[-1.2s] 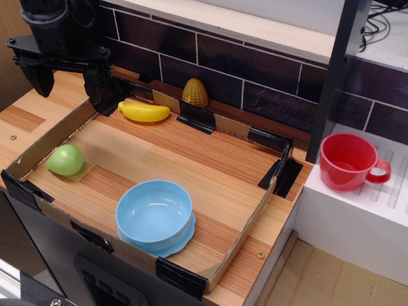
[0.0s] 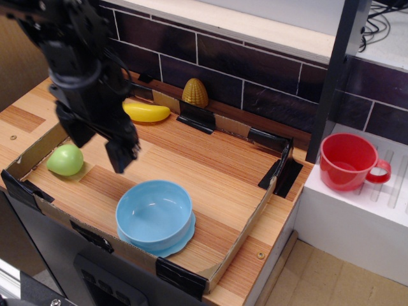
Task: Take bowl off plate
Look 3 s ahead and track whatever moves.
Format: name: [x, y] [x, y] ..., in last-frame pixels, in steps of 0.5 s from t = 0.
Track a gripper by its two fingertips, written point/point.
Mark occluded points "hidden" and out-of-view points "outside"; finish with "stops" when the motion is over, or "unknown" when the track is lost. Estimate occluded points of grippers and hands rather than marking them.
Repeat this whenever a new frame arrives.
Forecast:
light blue bowl: [154, 215] [154, 215] [154, 215] [154, 211] [163, 156] [172, 145] [177, 138]
black robot gripper: [79, 147]/[119, 172] [97, 168]/[131, 197] [109, 183]/[134, 205] [118, 193]/[129, 201] [127, 146]/[135, 151] [136, 139]/[144, 142] [142, 135]/[150, 136]

